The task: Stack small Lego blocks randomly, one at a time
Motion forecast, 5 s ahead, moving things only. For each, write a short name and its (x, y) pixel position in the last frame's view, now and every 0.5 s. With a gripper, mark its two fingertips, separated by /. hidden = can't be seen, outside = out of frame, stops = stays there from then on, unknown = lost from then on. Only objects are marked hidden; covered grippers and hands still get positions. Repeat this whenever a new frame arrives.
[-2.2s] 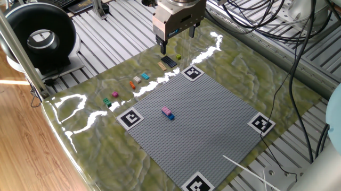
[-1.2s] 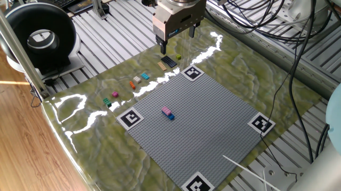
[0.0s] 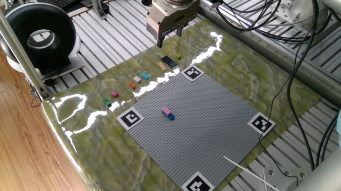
gripper: (168, 42)/(170, 40) (168, 43)/(171, 42) (170, 46)/(172, 45) (169, 48)/(172, 47) (172, 50)/(174, 48) (179, 46)/(182, 44) (177, 48)/(180, 46) (177, 51)/(179, 50) (175, 53)/(177, 51) (157, 57)/(159, 56) (140, 59)/(142, 58)

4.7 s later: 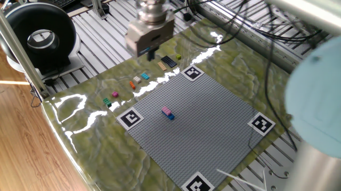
gripper: (149, 60)/(152, 58) (136, 58)/(139, 57) (136, 56)/(138, 55) (136, 56)/(139, 55) (130, 60)/(135, 57) (123, 69)/(128, 66) (119, 74)/(121, 72) (118, 75)/(120, 74) (116, 78)/(121, 75) (107, 86)/(112, 83) (101, 93)/(107, 91)

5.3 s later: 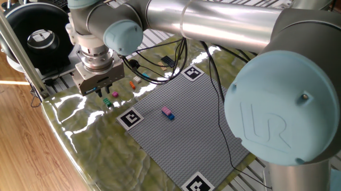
gripper: (101, 95)/(107, 92) (102, 95)/(108, 93) (105, 98)/(111, 95) (105, 101)/(110, 98) (104, 102)/(109, 99) stops

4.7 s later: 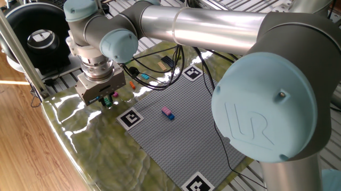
green Lego brick: (107, 102) (107, 102) (107, 102) (106, 98) (105, 92) (110, 85) (114, 87) (119, 89) (125, 92) (131, 100) (133, 106)
gripper: (105, 104)/(110, 101) (105, 104)/(110, 101) (106, 103)/(109, 102) (106, 102)/(109, 101) (104, 95)/(107, 93) (108, 87)/(111, 85) (110, 86)/(113, 84) (109, 84)/(112, 83) (123, 94)/(126, 92) (129, 101)/(132, 99) (132, 107)/(135, 105)

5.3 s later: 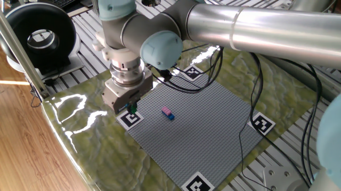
green Lego brick: (133, 109) (141, 113) (146, 118) (151, 122) (152, 123) stops
gripper: (132, 109)/(134, 108) (142, 116)/(145, 115) (144, 119)/(147, 117) (150, 123)/(153, 121) stops

